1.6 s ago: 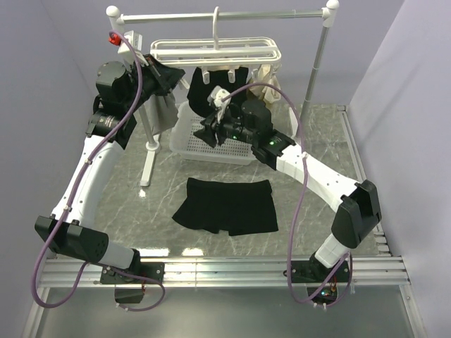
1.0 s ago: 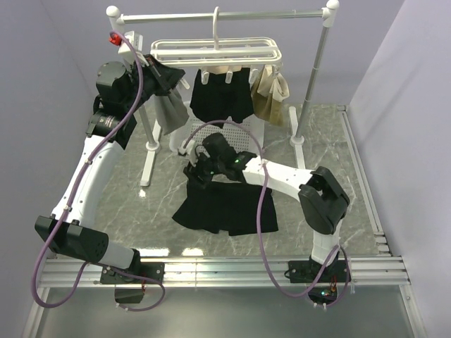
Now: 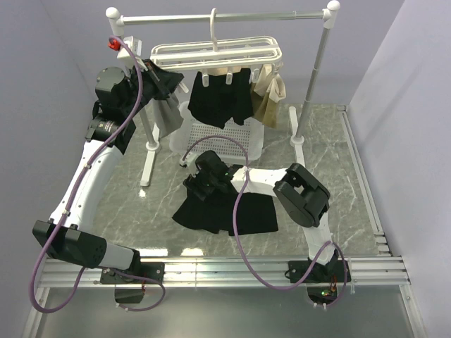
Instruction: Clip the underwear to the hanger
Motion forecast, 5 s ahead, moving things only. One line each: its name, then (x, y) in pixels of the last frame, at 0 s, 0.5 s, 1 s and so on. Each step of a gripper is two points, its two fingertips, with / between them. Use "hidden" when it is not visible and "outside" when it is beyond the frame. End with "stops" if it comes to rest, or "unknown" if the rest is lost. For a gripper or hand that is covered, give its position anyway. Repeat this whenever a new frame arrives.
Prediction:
black underwear: (228, 206) (228, 206) (227, 206) (226, 204) (232, 205) (233, 196) (220, 173) (215, 161) (210, 152) (205, 146) (202, 141)
robot's right gripper: (195, 194)/(204, 180) (197, 192)/(207, 179) (197, 192)/(206, 181) (199, 187)/(203, 182) (208, 186)/(208, 186) (212, 164)/(212, 164) (208, 141)/(208, 141) (207, 125)/(207, 125) (199, 117)/(199, 117) (194, 111)/(194, 111) (193, 105)/(193, 105)

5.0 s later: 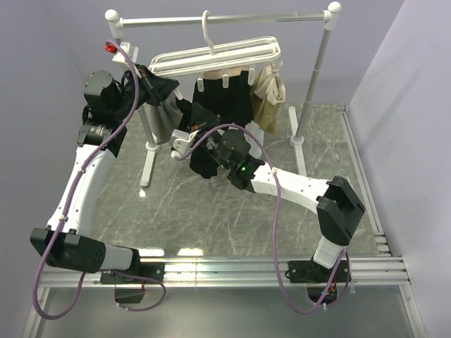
black underwear: (202, 140) (203, 139) (204, 138) (204, 137) (204, 137) (204, 136) (203, 133) (203, 132) stops
white clip hanger: (214, 55) (214, 55) (215, 55) (215, 54) (216, 54) (216, 54) (216, 54) (216, 54) (215, 53) (208, 50) (200, 51)
black underwear with beige waistband: (223, 98) (223, 97) (223, 97) (224, 97) (225, 97) (225, 97) (225, 97) (225, 97) (225, 96) (216, 88) (204, 89)
beige underwear: (268, 98) (268, 97) (268, 97) (269, 97) (269, 97) (269, 97) (269, 97) (269, 96) (269, 94) (260, 83) (246, 84)
gray underwear: (163, 115) (163, 115) (163, 115) (164, 115) (165, 115) (163, 115) (163, 115) (163, 115) (164, 115) (161, 113) (154, 113)
robot's left gripper: (177, 82)/(177, 82) (177, 82)/(177, 82) (177, 82)/(178, 82) (178, 82)/(178, 82) (178, 83)/(178, 83) (178, 83)/(178, 83) (178, 83)/(178, 83) (178, 83)/(178, 83) (177, 83)/(180, 84) (177, 87)/(184, 89) (169, 88)/(180, 89)
robot's right gripper: (193, 104)/(193, 104) (193, 104)/(193, 104) (194, 101)/(194, 101) (193, 102)/(193, 102) (194, 101)/(194, 101) (195, 101)/(195, 101) (194, 96)/(194, 96) (193, 94)/(193, 94) stops

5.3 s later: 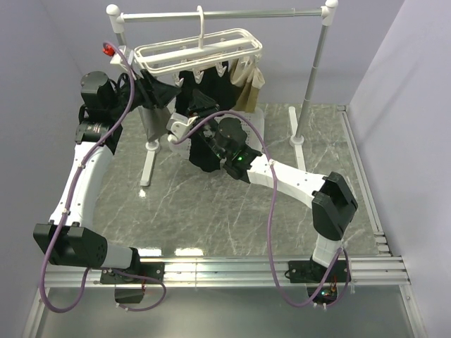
black underwear: (200, 131) (189, 132) (181, 130) (180, 130) (182, 129) (182, 129) (182, 132) (188, 136) stops
black underwear with beige waistband: (205, 89) (214, 85) (209, 91) (211, 90) (214, 88) (212, 88) (205, 92) stops
beige underwear: (247, 84) (259, 81) (254, 85) (256, 85) (259, 83) (257, 83) (251, 85) (247, 82) (247, 83) (249, 87) (250, 89)
gray underwear: (155, 113) (163, 110) (151, 105) (150, 104) (154, 107) (153, 106) (149, 107) (157, 113) (157, 114) (151, 108) (150, 105)
robot's left gripper: (168, 87)/(179, 88) (163, 86)/(175, 87) (162, 106)/(175, 111) (176, 134)/(195, 141) (170, 133)/(193, 133) (181, 129)/(181, 129) (182, 134)/(182, 134) (188, 137)/(188, 137) (190, 139)/(190, 139) (188, 137)/(188, 137) (187, 137)/(187, 137)
robot's right gripper: (190, 97)/(194, 90) (193, 130)/(200, 113) (218, 128)/(228, 115) (216, 136)/(224, 130) (220, 127)/(227, 124) (215, 133)/(222, 131) (208, 137)/(216, 139) (204, 134)/(209, 139) (202, 131)/(202, 136) (201, 137)/(201, 143) (202, 142)/(202, 142)

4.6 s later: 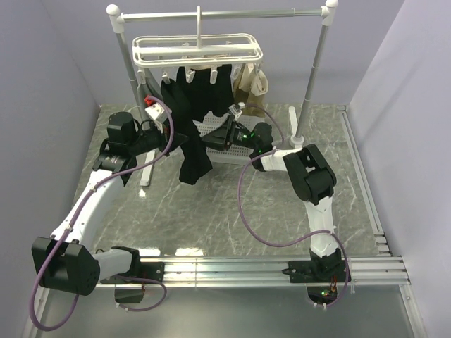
black underwear: (187, 134) (189, 134) (192, 135) (200, 137) (204, 138) (202, 131) (200, 130) (194, 129) (192, 130) (191, 132) (193, 134)
white clip hanger: (198, 50) (199, 50) (200, 50) (200, 51) (199, 52) (198, 53) (199, 53) (195, 54) (192, 55) (191, 55) (189, 57)
black underwear with beige waistband: (204, 92) (205, 91) (206, 90) (206, 89) (206, 88) (202, 89) (205, 86) (200, 89) (197, 90) stops
beige underwear: (250, 89) (250, 89) (251, 87) (251, 83) (247, 79) (243, 78) (243, 72) (236, 75) (234, 76) stops
gray underwear: (149, 106) (150, 105) (152, 105) (156, 110) (159, 115) (161, 118) (161, 120) (144, 121) (140, 123) (141, 126) (144, 129)
robot's left gripper: (188, 137)/(188, 137) (185, 135)/(186, 136) (173, 139)/(183, 144) (183, 153)/(186, 154) (209, 143)/(210, 143) (213, 133)/(216, 136) (205, 136)/(213, 140) (181, 135)/(193, 143) (180, 138)/(191, 148) (182, 139)/(192, 151) (183, 142)/(192, 157)
robot's right gripper: (201, 139)/(201, 143) (205, 145)/(205, 145) (218, 139)/(218, 139) (227, 140)/(227, 140) (214, 166)/(214, 166) (209, 170)/(209, 170) (208, 168)/(208, 168) (207, 160)/(207, 160) (204, 160)/(207, 156) (205, 158)/(212, 149) (214, 155)/(224, 144)

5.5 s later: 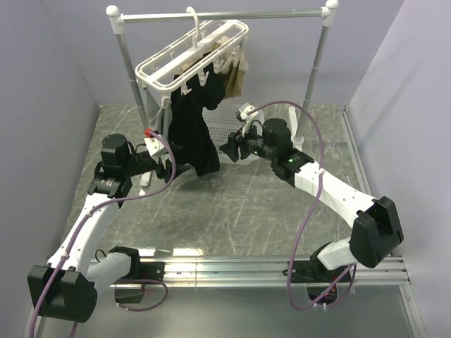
black underwear: (192, 134) (189, 135) (179, 132) (177, 132) (174, 130) (176, 131) (177, 131) (179, 132) (181, 132) (182, 133) (177, 131)
beige underwear: (232, 71) (242, 69) (239, 81) (251, 79) (245, 91) (249, 84) (246, 84) (245, 81) (242, 80) (245, 84) (247, 91)
gray underwear: (158, 120) (158, 117) (150, 113) (151, 109) (146, 104) (150, 108) (150, 110) (151, 113) (154, 116) (152, 115) (147, 108)
robot's left gripper: (183, 149)/(190, 166) (183, 160)/(189, 178) (213, 132)/(221, 147) (214, 94)/(228, 102) (214, 83)/(226, 86) (207, 85)/(221, 88) (205, 79)/(220, 82) (213, 74)/(217, 75) (216, 74)/(219, 75) (213, 76)/(216, 78) (216, 81)/(219, 83)
robot's right gripper: (220, 147)/(230, 137) (223, 142)/(234, 133) (231, 104)/(243, 98) (238, 92)/(251, 88) (244, 88)/(257, 86) (246, 87)/(259, 85) (245, 87)/(258, 86) (244, 87)/(257, 85) (237, 81)/(248, 78) (220, 76)/(231, 71) (215, 75)/(225, 69)

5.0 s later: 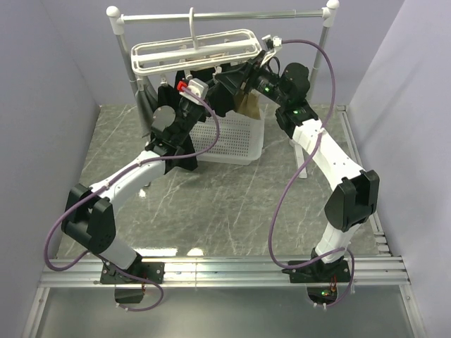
beige underwear: (247, 91) (247, 93) (249, 94) (250, 94) (248, 94) (243, 86) (239, 80) stops
gray underwear: (147, 108) (148, 108) (149, 107) (149, 107) (147, 106) (150, 110) (153, 113) stops
robot's left gripper: (216, 81)/(219, 83) (215, 83)/(218, 85) (213, 85)/(216, 87) (195, 92)/(209, 116) (194, 124)/(192, 154) (186, 139)/(180, 165) (172, 143)/(166, 166) (175, 146)/(172, 164) (181, 143)/(179, 158) (191, 147)/(187, 162) (219, 143)/(214, 159)
robot's right gripper: (215, 75)/(225, 69) (207, 79)/(215, 73) (210, 74)/(213, 72) (209, 75)/(212, 73) (208, 74)/(211, 72) (209, 68)/(213, 66) stops

